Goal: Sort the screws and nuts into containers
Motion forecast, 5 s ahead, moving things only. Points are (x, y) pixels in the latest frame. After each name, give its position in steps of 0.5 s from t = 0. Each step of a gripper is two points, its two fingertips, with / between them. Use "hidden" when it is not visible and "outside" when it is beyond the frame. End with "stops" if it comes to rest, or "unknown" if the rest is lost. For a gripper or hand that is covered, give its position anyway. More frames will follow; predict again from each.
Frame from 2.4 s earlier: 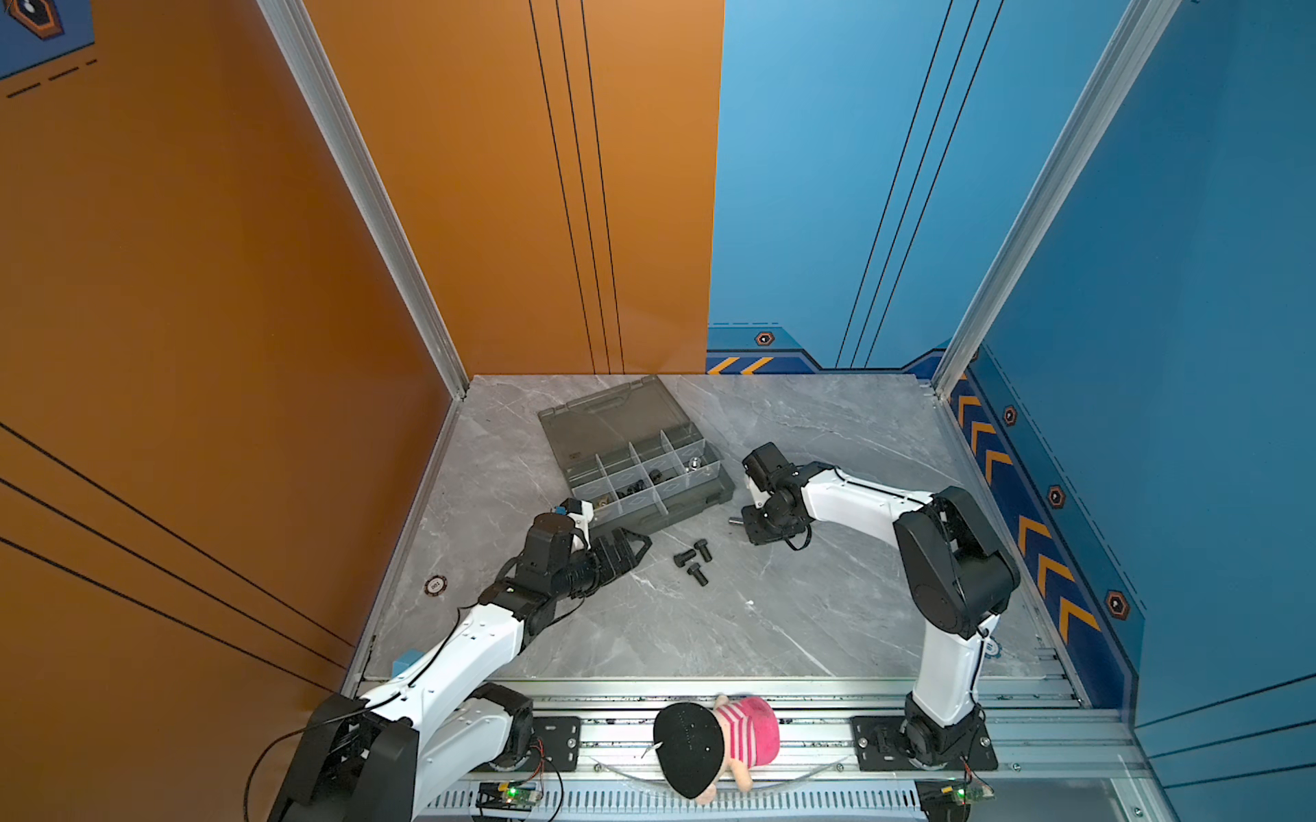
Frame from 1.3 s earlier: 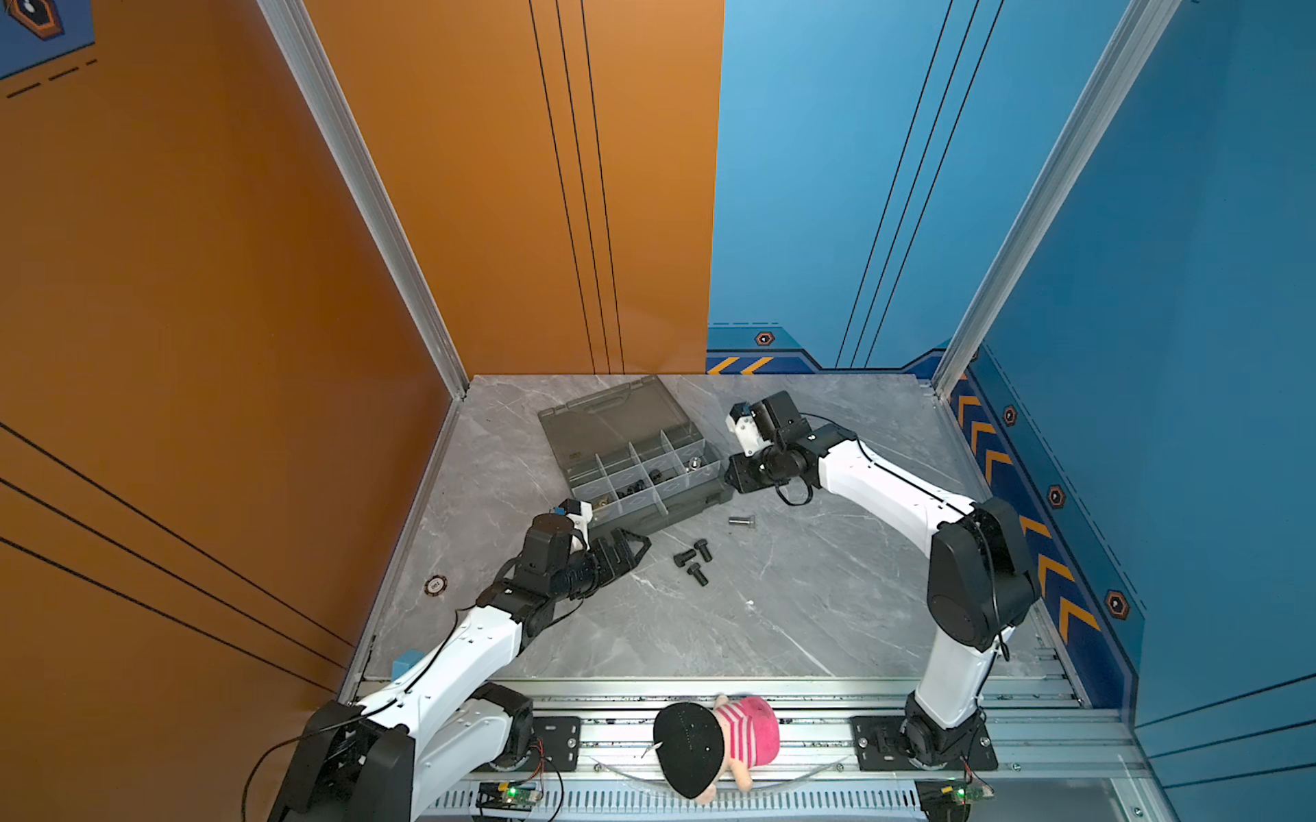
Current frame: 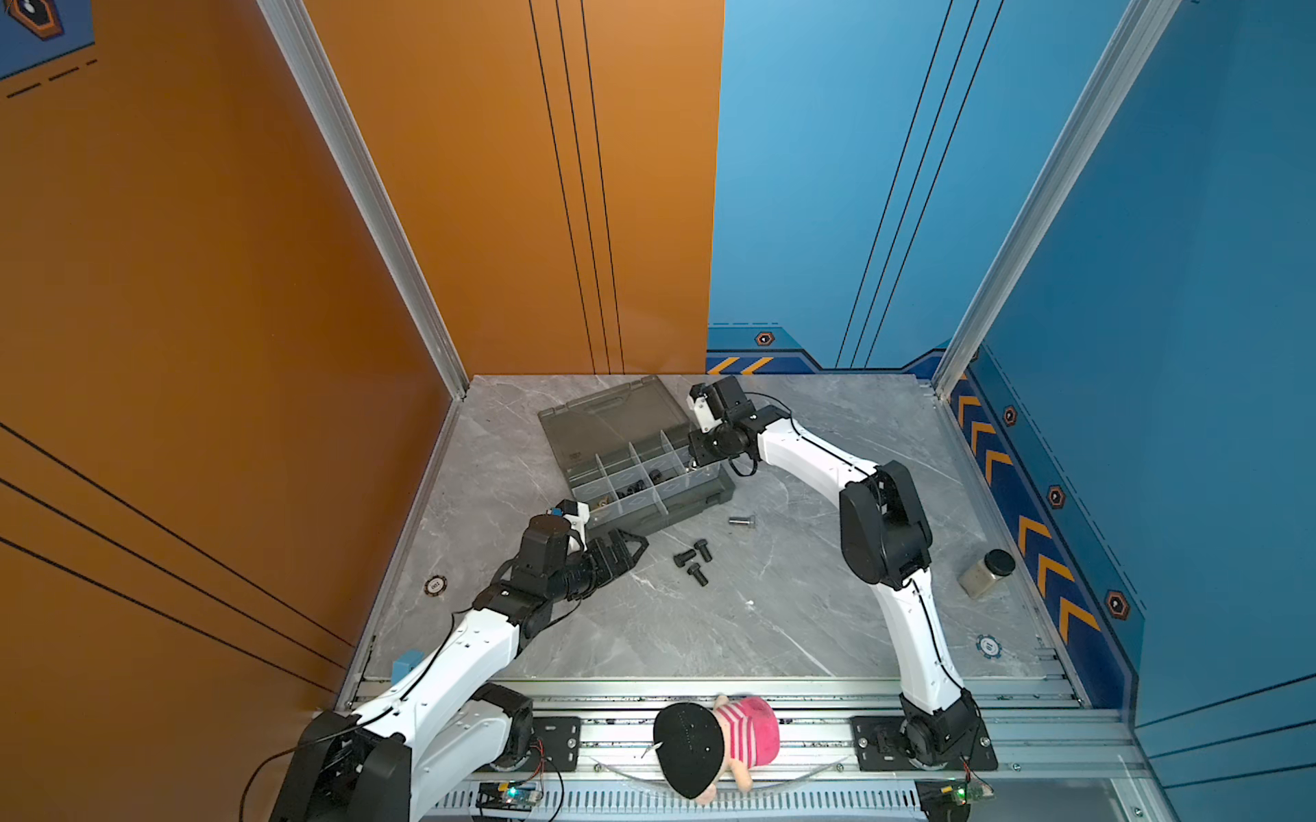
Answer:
robot's left gripper: (614, 564)/(646, 543) (614, 571)/(651, 551) (631, 572)/(677, 558) (651, 569)/(700, 560) (665, 570)/(712, 563) (677, 581)/(716, 576) (682, 579)/(716, 575) (682, 582)/(705, 579) (686, 580)/(704, 579) (694, 576)/(700, 576) (680, 529)/(688, 529)
robot's right gripper: (691, 450)/(701, 448) (693, 456)/(707, 452) (728, 482)/(743, 477) (753, 521)/(767, 518) (756, 531)/(771, 529) (758, 539)/(773, 537) (761, 535)/(775, 534) stops

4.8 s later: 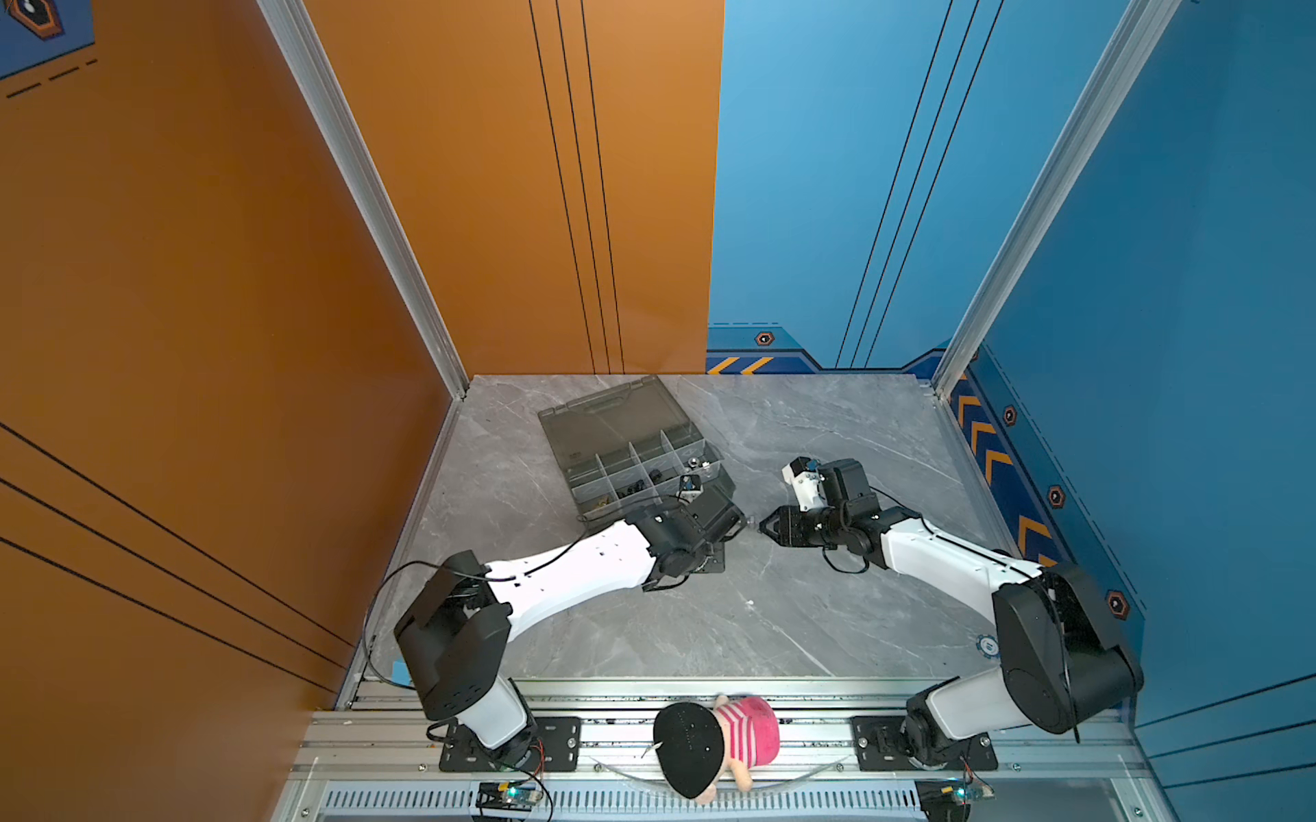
robot's left gripper: (697, 549)/(704, 549) (641, 509)/(648, 508) (620, 513)/(627, 514) (616, 514)/(624, 515) (608, 514)/(630, 517) (651, 516)/(686, 530) (665, 538)/(699, 555) (671, 544)/(701, 558) (676, 550)/(702, 564) (680, 555)/(699, 565) (679, 561)/(692, 567)

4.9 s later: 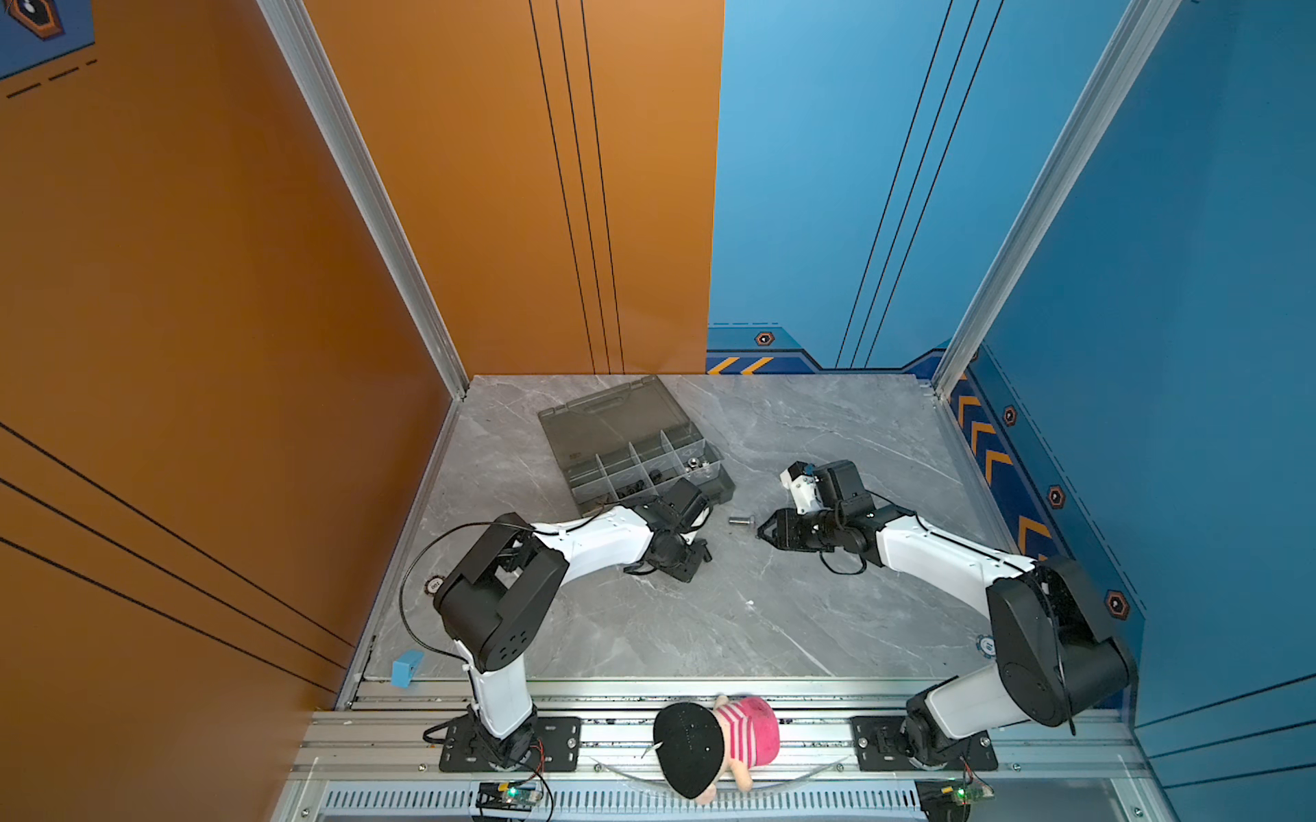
robot's left gripper: (678, 560)/(693, 568) (678, 558)/(690, 564) (652, 516)/(664, 521) (619, 507)/(632, 511) (616, 513)/(629, 518) (612, 515)/(630, 521) (610, 506)/(642, 515) (616, 522)/(658, 524) (608, 534)/(649, 522) (600, 537)/(637, 519) (598, 541)/(632, 521)
robot's right gripper: (759, 533)/(772, 534) (759, 535)/(773, 537) (759, 535)/(773, 537) (758, 536)/(772, 537) (757, 539)/(771, 540) (757, 539)/(771, 540) (754, 541)/(768, 542) (736, 553)/(751, 551) (704, 553)/(720, 548) (697, 553)/(713, 547) (695, 555)/(703, 552)

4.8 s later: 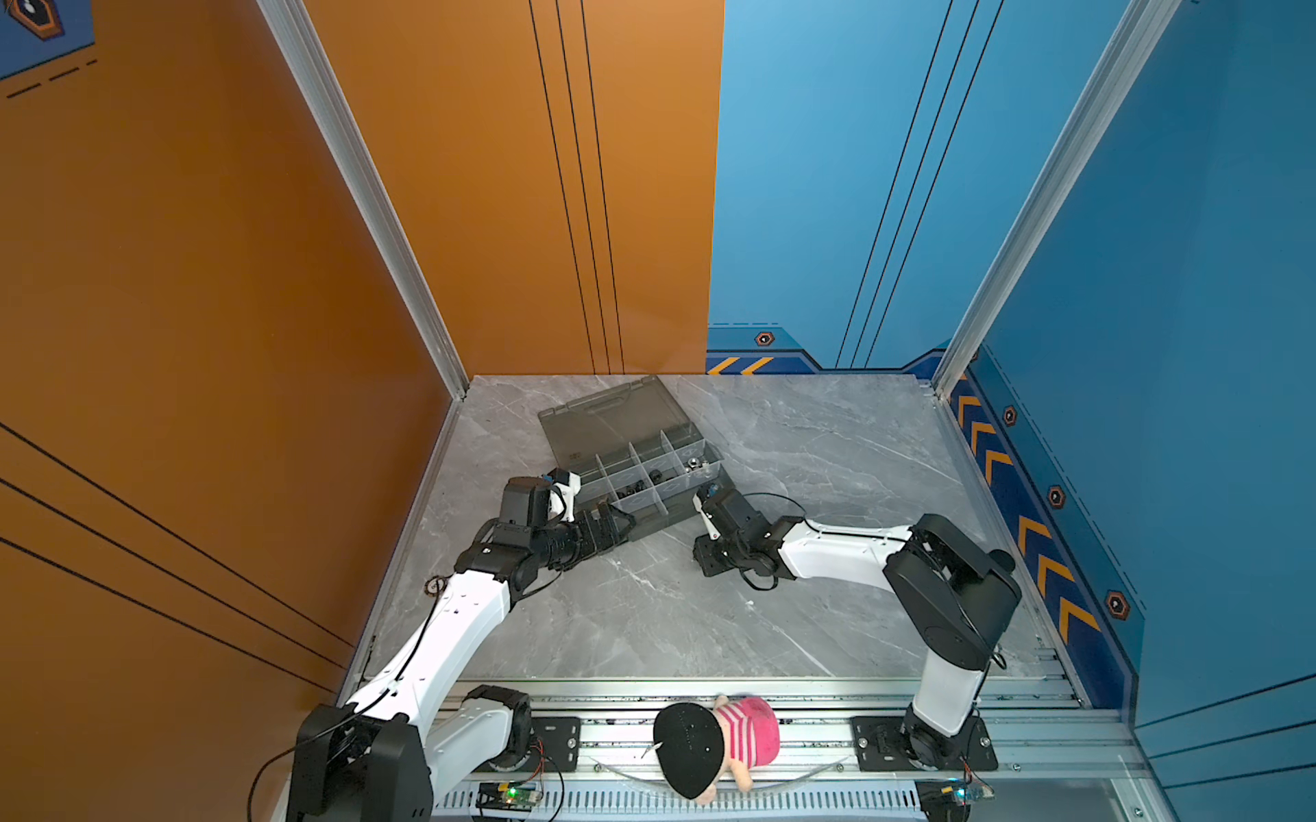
robot's right gripper: (695, 554)/(708, 550) (695, 554)/(700, 552) (683, 543)/(688, 540) (643, 493)/(648, 489) (636, 506)/(640, 502) (639, 516)/(643, 512) (636, 514)/(641, 509) (636, 514)/(647, 502) (692, 499)/(705, 483) (746, 512)/(759, 496) (750, 530)/(761, 513)

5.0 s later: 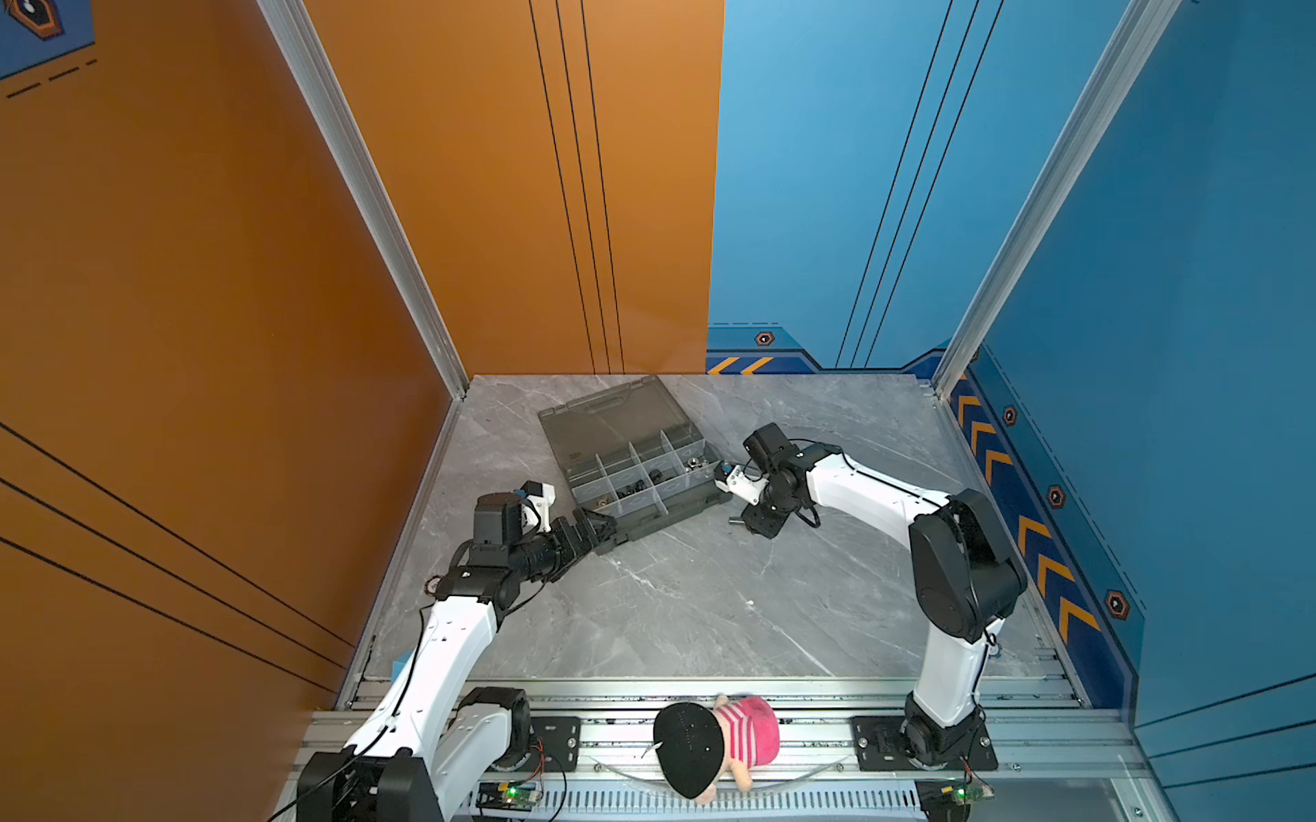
robot's right gripper: (750, 530)/(761, 513) (747, 538)/(757, 521) (745, 540)/(755, 524) (744, 536)/(754, 520) (743, 535)/(752, 519) (741, 534)/(750, 519) (745, 534)/(749, 526) (742, 517)/(748, 509) (722, 485)/(727, 476) (700, 483)/(705, 474) (694, 493)/(698, 485)

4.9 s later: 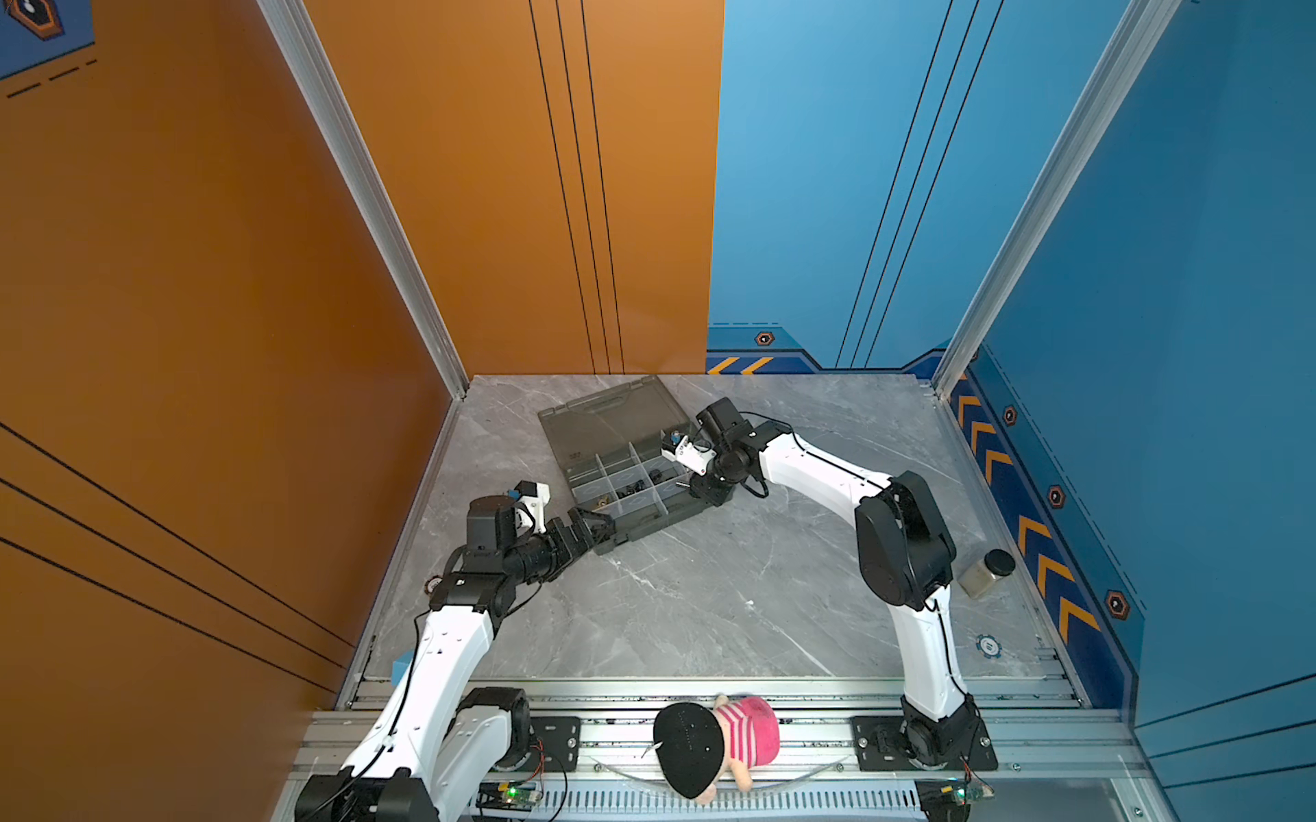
robot's left gripper: (582, 545)/(610, 520) (581, 544)/(609, 520) (580, 544)/(608, 519) (580, 544)/(608, 519) (572, 537)/(602, 514) (541, 524)/(580, 503) (499, 508)/(548, 490) (485, 510)/(537, 494) (492, 510)/(544, 499) (500, 509)/(550, 501) (512, 506)/(560, 501)
robot's right gripper: (694, 492)/(699, 484) (694, 492)/(698, 484) (694, 491)/(700, 481) (694, 491)/(703, 477) (709, 488)/(739, 460) (771, 482)/(811, 457) (836, 483)/(886, 476) (851, 498)/(899, 499) stops

